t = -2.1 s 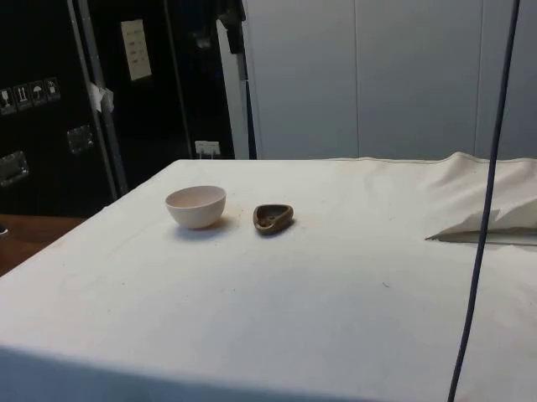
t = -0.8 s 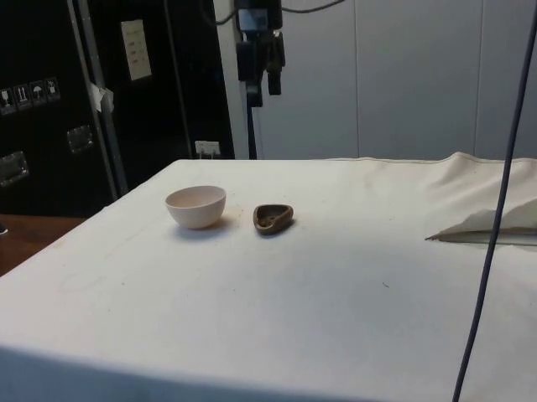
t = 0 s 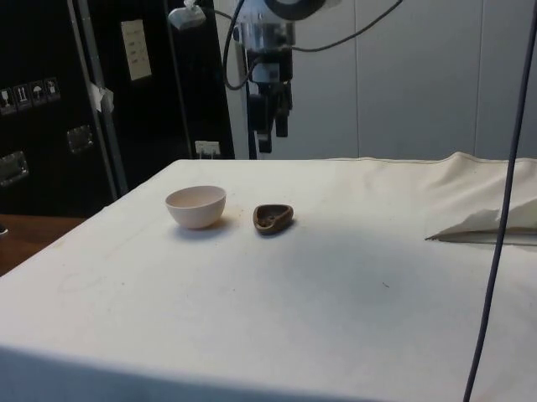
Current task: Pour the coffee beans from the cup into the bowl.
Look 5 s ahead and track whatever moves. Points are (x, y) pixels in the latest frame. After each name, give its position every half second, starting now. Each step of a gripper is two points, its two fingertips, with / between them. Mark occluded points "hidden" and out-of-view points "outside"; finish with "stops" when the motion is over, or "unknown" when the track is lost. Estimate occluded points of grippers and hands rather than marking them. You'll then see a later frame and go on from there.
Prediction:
black robot gripper: (265, 152)/(282, 137) (268, 178)/(284, 160) (268, 192)/(284, 176) (270, 200)/(284, 185) (268, 202)/(281, 187) (270, 205)/(283, 189) (273, 209)/(286, 192) (275, 210)/(287, 194) (276, 211)/(287, 197) (279, 211)/(286, 203) (280, 209)/(283, 205)

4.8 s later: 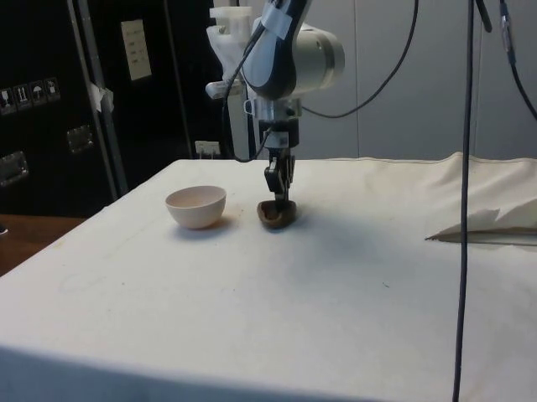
small brown cup: (277, 214) (275, 212) (268, 196) (257, 178) (248, 156) (238, 136) (222, 126) (206, 129) (194, 132) (195, 133) (199, 133)
coffee beans: (273, 215) (271, 214) (263, 197) (253, 179) (244, 157) (233, 137) (216, 128) (201, 131) (189, 136) (190, 137) (194, 138)
black robot gripper: (281, 209)/(284, 206) (279, 208)/(282, 204) (272, 192)/(275, 188) (263, 174)/(265, 170) (254, 152)/(257, 149) (244, 132)/(247, 129) (229, 122)/(232, 119) (213, 124)/(216, 121) (201, 127)/(203, 124) stops

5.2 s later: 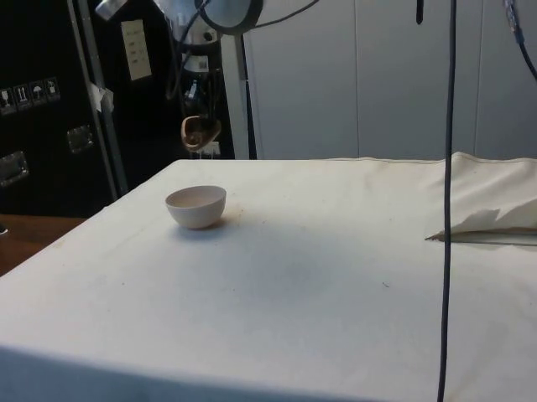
small brown cup: (201, 133) (201, 132) (200, 134) (198, 139) (197, 147) (194, 148) (193, 144) (194, 140) (193, 136) (191, 132) (189, 132)
coffee beans: (196, 138) (196, 138) (196, 140) (195, 145) (193, 155) (192, 156) (191, 154) (192, 152) (192, 157) (192, 162) hidden
black robot gripper: (206, 127)/(209, 124) (206, 126)/(209, 122) (205, 126)/(208, 123) (203, 131)/(205, 127) (200, 137)/(203, 133) (198, 136)/(201, 132) (197, 132)/(200, 128) (198, 127)/(200, 123) (197, 123)/(199, 119) (195, 120)/(198, 115) (194, 119)/(196, 114)

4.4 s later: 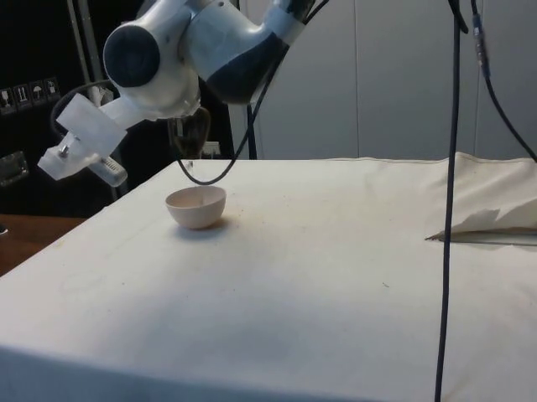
coffee beans: (192, 162) hidden hidden (195, 177) hidden hidden hidden hidden hidden hidden hidden
black robot gripper: (196, 120)/(198, 116) (195, 119)/(197, 115) (194, 118)/(195, 114) (192, 118)/(194, 114) (192, 121)/(194, 116) (193, 124)/(195, 120) (195, 128)/(196, 124) (197, 131)/(198, 127) (200, 132)/(202, 128) (204, 128)/(205, 124) (206, 121)/(208, 117)

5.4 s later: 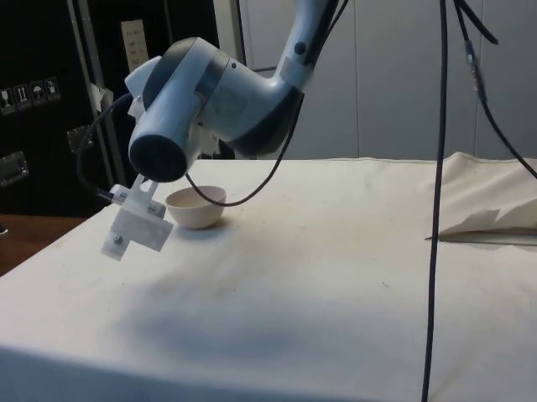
small brown cup: hidden hidden hidden hidden (232, 109) (243, 113) (253, 119) (262, 125) (267, 132) (268, 140) (268, 148)
black robot gripper: (209, 116)/(211, 111) (214, 109)/(216, 105) (220, 105)/(222, 100) (227, 99)/(229, 95) (237, 97)/(239, 93) (248, 100)/(249, 96) (257, 106)/(258, 102) (265, 113)/(267, 109) (270, 120)/(273, 115) (272, 127)/(274, 123) (271, 136)/(274, 131)

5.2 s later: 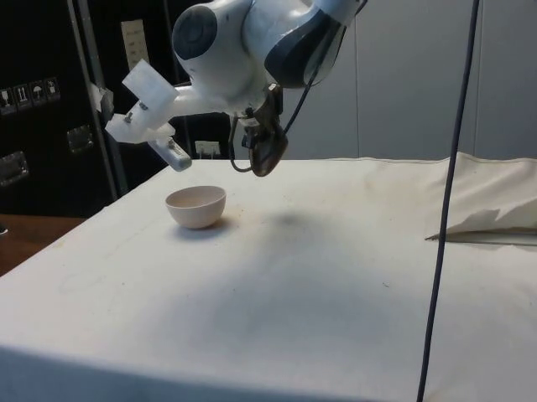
small brown cup: (268, 152) (268, 160) (271, 168) (273, 174) (275, 180) (276, 185) (279, 191) (282, 194) (284, 197) (286, 200) (287, 201)
black robot gripper: (271, 139)/(274, 135) (273, 148)/(275, 144) (275, 156)/(278, 152) (278, 163)/(280, 159) (280, 170)/(282, 165) (281, 175)/(284, 171) (285, 181)/(287, 177) (287, 186)/(289, 181) (289, 189)/(292, 185) (291, 193)/(293, 188) (292, 194)/(294, 190)

